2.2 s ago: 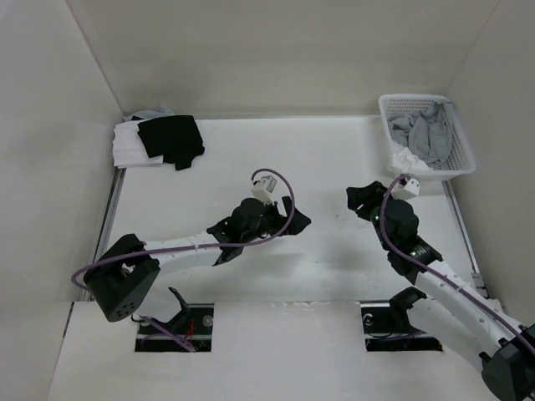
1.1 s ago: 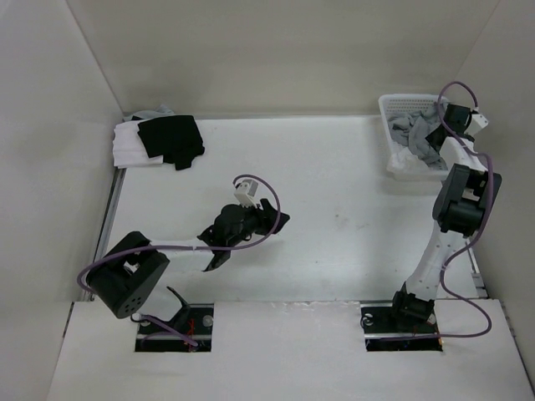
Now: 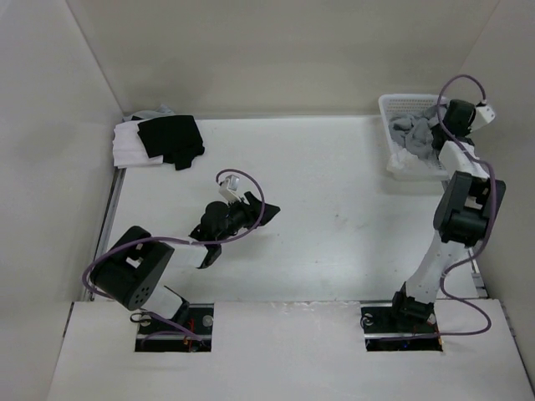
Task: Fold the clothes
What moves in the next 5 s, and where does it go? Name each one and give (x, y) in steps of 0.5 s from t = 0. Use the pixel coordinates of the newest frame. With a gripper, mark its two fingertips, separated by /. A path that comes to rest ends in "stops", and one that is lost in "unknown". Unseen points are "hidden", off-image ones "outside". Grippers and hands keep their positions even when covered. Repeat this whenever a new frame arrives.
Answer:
gray tank top: (421, 131) (362, 186) (280, 268) (276, 275) (277, 273) (286, 241) (287, 215) (274, 226) (280, 214) stops
robot's left gripper: (269, 209)/(278, 207) (264, 197)/(273, 196) (215, 192)/(225, 185) (232, 234)/(245, 229) (260, 228)/(274, 227) (283, 210)/(285, 209) (261, 149)/(262, 149) (228, 162)/(229, 162) (230, 158)/(236, 153) (223, 213)/(229, 210) (221, 231)/(229, 227)
robot's right gripper: (444, 129)/(444, 129) (433, 31)/(433, 31) (323, 166)/(334, 171) (303, 235)/(315, 235) (308, 248)/(319, 249) (307, 233)/(307, 233) (312, 189)/(312, 189) (302, 207)/(302, 207) (310, 167)/(320, 170) (322, 233)/(324, 234) (324, 241)/(332, 243)

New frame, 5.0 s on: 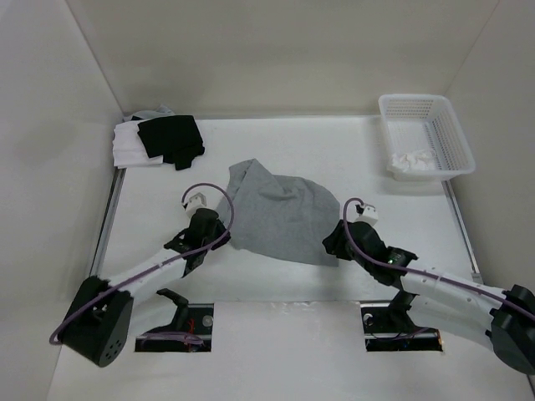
gray tank top: (279, 215) (276, 218) (276, 218) (276, 218) (276, 218) (275, 217) (275, 217) (277, 213) (268, 199) (281, 170) (280, 122)
robot's left gripper: (226, 232)/(228, 231) (223, 230)/(235, 223) (208, 255)/(219, 249) (216, 247)/(221, 244) (220, 242)/(222, 241) (215, 232)/(216, 230) (218, 231)/(220, 230) (211, 194)/(213, 193) (109, 129)/(110, 129) (186, 109)/(188, 107) (150, 49)/(151, 47)
robot's right gripper: (324, 241)/(333, 243) (322, 239)/(333, 242) (325, 241)/(330, 242) (324, 241)/(329, 242) (328, 241)/(338, 245) (329, 258)/(339, 261) (332, 261)/(334, 262) (339, 218)/(339, 218) (412, 118)/(412, 118) (365, 71)/(365, 71) outside

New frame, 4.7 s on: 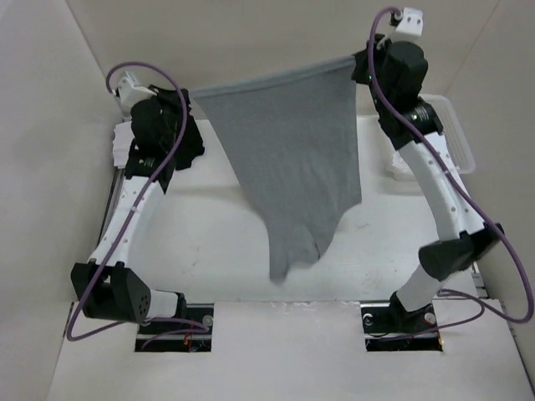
gray tank top: (293, 155) (269, 94) (252, 160) (252, 220) (251, 223) (254, 208) (257, 196) (257, 196) (257, 196) (257, 198) (261, 208)
robot's left gripper: (183, 91)/(184, 89) (148, 53)/(150, 51) (174, 184)/(175, 183) (176, 233)/(177, 232) (182, 205)/(183, 204) (187, 173)/(188, 172) (196, 174)/(202, 166) (193, 237)/(202, 226) (197, 242)/(202, 234) (200, 237)/(202, 235) (194, 208)/(195, 206)
robot's right gripper: (360, 52)/(360, 52) (365, 8)/(365, 8) (331, 192)/(331, 192) (323, 278)/(323, 278) (329, 214)/(329, 214) (312, 162)/(312, 162) (318, 173)/(324, 175) (317, 223)/(331, 227) (313, 225)/(323, 228) (313, 226)/(315, 227) (323, 216)/(323, 216)

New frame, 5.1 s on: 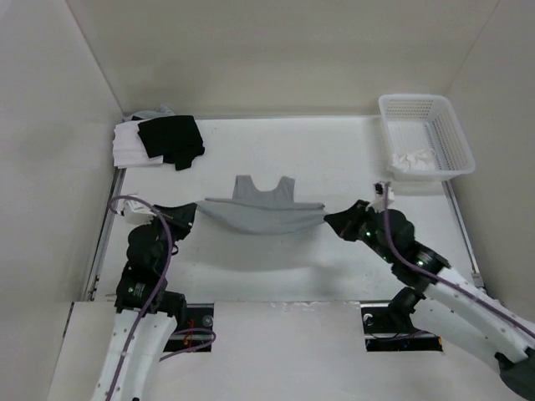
gray tank top: (262, 211) (267, 247) (271, 242) (270, 225) (269, 226) (270, 232) (271, 234) (271, 234) (272, 234) (278, 232) (258, 236)
robot's left gripper: (192, 205)/(193, 203) (165, 202)/(167, 201) (203, 199)/(204, 197) (202, 179)/(203, 178) (199, 214)/(200, 213) (203, 247)/(205, 244) (207, 227)/(213, 220) (241, 221)/(248, 217) (242, 214)/(249, 210) (233, 205)/(239, 201) (202, 209)/(208, 203)
robot's right gripper: (325, 216)/(325, 216) (358, 227)/(358, 227) (343, 202)/(343, 202) (330, 174)/(330, 174) (331, 220)/(331, 220) (334, 237)/(335, 238) (330, 233)/(341, 238) (324, 229)/(327, 233) (334, 225)/(334, 225) (296, 209)/(296, 209) (234, 237)/(238, 236)

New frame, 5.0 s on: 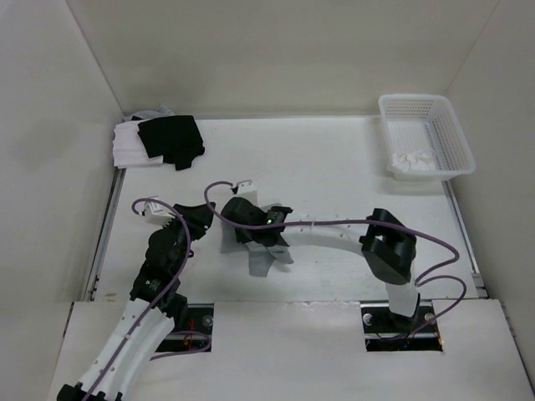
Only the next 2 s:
robot's left gripper: (206, 208)/(212, 203) (207, 214)/(214, 208) (217, 225)/(226, 219) (177, 239)/(188, 225) (181, 240)/(193, 226)
robot's right gripper: (241, 231)/(241, 231) (240, 236)/(244, 235) (285, 234)/(285, 234) (326, 211)/(338, 214) (327, 206)/(341, 211)

